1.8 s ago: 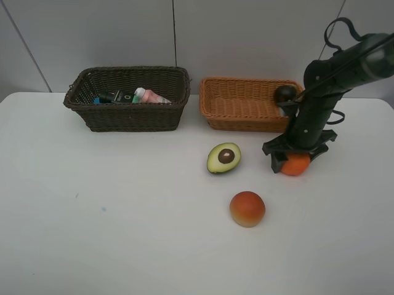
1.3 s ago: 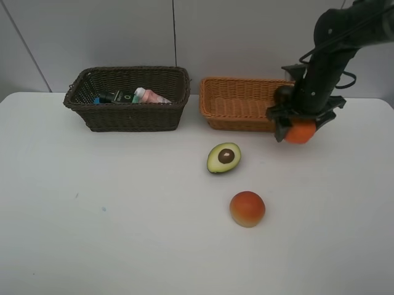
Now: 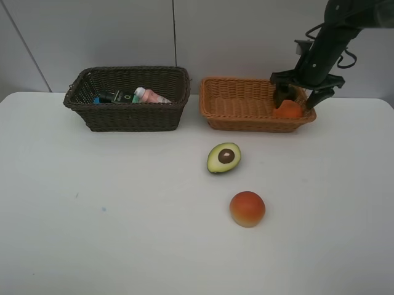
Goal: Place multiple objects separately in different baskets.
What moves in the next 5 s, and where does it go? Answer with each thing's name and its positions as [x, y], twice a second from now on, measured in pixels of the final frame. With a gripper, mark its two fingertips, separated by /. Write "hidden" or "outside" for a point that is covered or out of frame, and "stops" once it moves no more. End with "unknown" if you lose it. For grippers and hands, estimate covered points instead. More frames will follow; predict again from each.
round golden-brown bun: [247, 209] [247, 209] [247, 209] [247, 209] [248, 209] [249, 208] [249, 207] [251, 208] [252, 210] [259, 127] [257, 85]
black robot gripper: [278, 107]/[308, 109] [259, 114]/[293, 113] [246, 161]/[279, 151] [233, 209]/[264, 190] [232, 216]/[261, 196] [238, 208]/[266, 190] [235, 215]/[267, 197] [236, 221]/[268, 202] [240, 224]/[270, 204] [246, 136]/[275, 125] [249, 87]/[278, 87]

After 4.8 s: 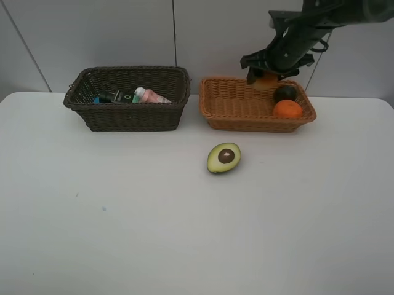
round golden-brown bun: [263, 79] [251, 92] hidden hidden hidden [226, 93] [226, 93] [226, 93] [226, 93] hidden hidden
black robot gripper: [250, 84]/[279, 79] [249, 92]/[277, 95] [235, 110]/[267, 114] [217, 133]/[252, 134] [203, 151]/[242, 151] [211, 145]/[248, 150] [206, 144]/[242, 156] [209, 150]/[245, 161] [204, 149]/[238, 162] [206, 158]/[237, 166] [207, 166]/[236, 170]

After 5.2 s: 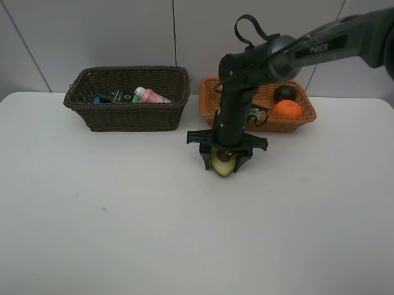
green avocado half: [223, 160] [244, 104] [266, 90] [270, 98] stops
black robot gripper: [207, 170]/[235, 172] [228, 112]/[257, 111] [252, 91]/[282, 89] [276, 88]/[312, 85] [341, 134]/[377, 128] outside outside outside outside outside outside

